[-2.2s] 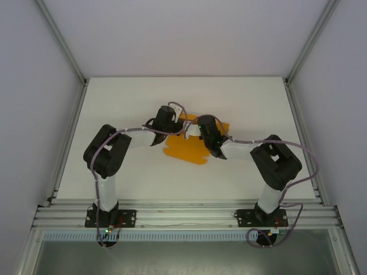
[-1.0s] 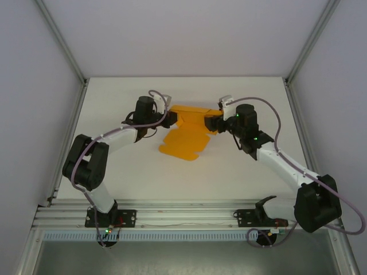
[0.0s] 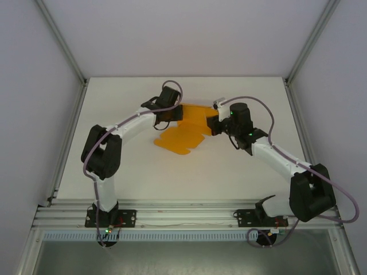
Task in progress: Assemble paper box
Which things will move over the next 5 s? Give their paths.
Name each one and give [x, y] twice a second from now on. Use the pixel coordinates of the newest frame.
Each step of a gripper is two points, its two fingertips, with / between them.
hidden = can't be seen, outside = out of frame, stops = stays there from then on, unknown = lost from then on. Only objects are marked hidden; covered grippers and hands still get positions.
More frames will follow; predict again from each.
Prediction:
orange paper box: [188, 126] [183, 129] [181, 128] [181, 127] [183, 126] [185, 124] [186, 122] [186, 122] [185, 120] [186, 122] [188, 126]
robot's left gripper: [177, 112]/[178, 112] [167, 111]/[168, 112] [164, 111]/[165, 111] [165, 110]/[166, 110] [169, 110]/[171, 110] [167, 108]/[168, 108] [169, 108]/[170, 108] [167, 108]/[168, 108] [166, 108]/[167, 108] [169, 108]/[170, 108] [172, 112]/[173, 112]
robot's right gripper: [205, 117]/[205, 117] [201, 120]/[212, 111] [208, 103]/[228, 93] [195, 116]/[212, 105] [192, 108]/[211, 104] [220, 118]/[242, 118] [215, 121]/[235, 120] [205, 116]/[224, 113] [194, 112]/[213, 108] [203, 113]/[224, 108] [214, 119]/[228, 110]

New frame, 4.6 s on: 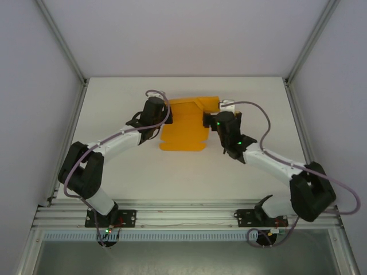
orange paper box: [187, 122] [188, 127] [187, 129] [187, 129] [186, 129] [187, 132] stops
robot's left gripper: [169, 108]/[170, 108] [172, 113]/[173, 113] [173, 115]/[174, 116] [172, 118]/[173, 118] [172, 116]/[173, 116] stops
robot's right gripper: [206, 113]/[227, 108] [213, 118]/[224, 110] [215, 115]/[215, 115] [205, 120]/[205, 120] [194, 124]/[196, 123] [191, 125]/[197, 121] [220, 121]/[241, 111] [222, 127]/[236, 120] [204, 133]/[210, 124] [198, 130]/[205, 120] [201, 119]/[203, 117]

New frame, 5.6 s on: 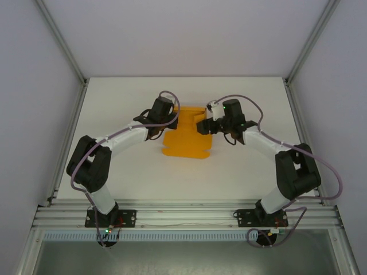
orange paper box: [188, 132] [191, 131] [191, 137] [191, 142] [192, 144] [192, 145] [192, 145] [192, 145] [192, 145] [192, 145] [193, 141]
robot's left gripper: [175, 116]/[176, 116] [177, 117]/[178, 117] [176, 116]/[177, 117] [176, 127]/[177, 127] [180, 126]/[180, 126] [180, 126]/[181, 126] stops
robot's right gripper: [195, 126]/[203, 119] [196, 125]/[205, 118] [198, 124]/[208, 117] [211, 106]/[214, 104] [191, 118]/[192, 118] [190, 120]/[191, 119] [187, 119]/[187, 119] [187, 122]/[187, 122] [187, 123]/[187, 123] [186, 123]/[186, 123] [196, 121]/[202, 117]

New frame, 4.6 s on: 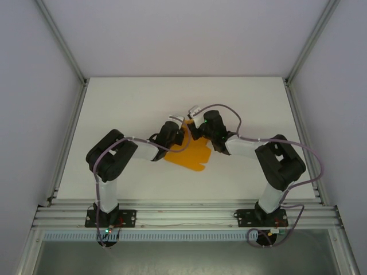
orange paper box: [192, 145] [193, 140] [193, 138] [191, 138] [191, 135] [194, 130] [197, 122] [199, 125] [200, 125] [202, 124] [203, 124]
robot's left gripper: [181, 127]/[182, 128] [182, 126]/[183, 126] [179, 120]/[180, 121] [179, 120]/[180, 120] [181, 121]/[181, 121] [177, 120]/[177, 120] [180, 114]/[181, 114] [181, 118]/[182, 118] [182, 119]/[183, 119] [185, 114]/[185, 114] [185, 114]/[185, 114]
robot's right gripper: [186, 123]/[186, 123] [201, 117]/[212, 111] [230, 116]/[244, 113] [208, 135]/[213, 127] [204, 128]/[211, 119] [203, 117]/[204, 117] [209, 105]/[209, 105] [206, 108]/[209, 107] [209, 111]/[209, 111] [216, 108]/[216, 108] [214, 108]/[215, 108]

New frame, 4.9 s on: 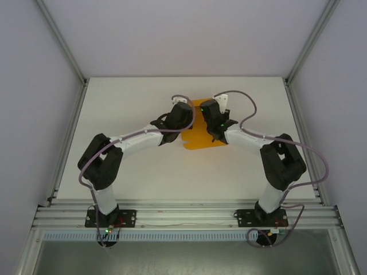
orange paper box: [204, 124] [199, 126] [192, 131] [182, 141] [175, 148] [177, 144] [179, 143] [180, 143] [180, 143] [178, 135] [177, 127]
robot's left gripper: [186, 113]/[187, 113] [180, 116]/[180, 116] [174, 115]/[175, 115] [171, 128]/[172, 128] [174, 137]/[174, 137] [178, 134]/[178, 134] [182, 126]/[184, 134] [178, 104]/[187, 123] [127, 93]/[150, 94] [118, 115]/[139, 111] [116, 115]/[137, 110]
robot's right gripper: [216, 106]/[217, 106] [199, 110]/[216, 103] [215, 105]/[236, 101] [231, 118]/[254, 117] [232, 124]/[254, 122] [232, 124]/[255, 122] [231, 124]/[253, 122] [239, 122]/[262, 121] [198, 131]/[207, 116] [181, 132]/[182, 126] [188, 126]/[189, 126]

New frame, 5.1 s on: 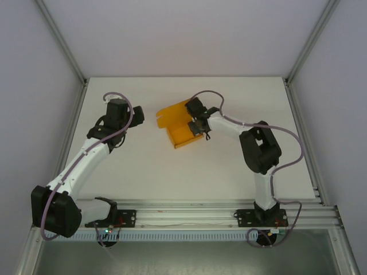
orange paper box: [181, 123] [188, 129] [187, 128] [188, 123] [189, 119] [188, 116] [189, 116] [190, 118] [190, 119] [189, 122] [189, 124]
robot's left gripper: [116, 115]/[138, 110] [141, 113]/[160, 116] [164, 105]/[173, 119] [169, 115]/[171, 120] [171, 112]/[171, 112] [175, 107]/[175, 107] [179, 106]/[179, 106] [179, 110]/[180, 110] [177, 112]/[177, 112] [177, 121]/[178, 121] [170, 129]/[187, 131]
robot's right gripper: [195, 126]/[195, 126] [196, 140]/[207, 137] [206, 118]/[219, 102] [203, 119]/[205, 112] [204, 114]/[204, 114] [200, 107]/[200, 107] [201, 112]/[201, 112] [201, 112]/[201, 112] [199, 112]/[199, 112] [201, 119]/[201, 118] [202, 120]/[202, 120]

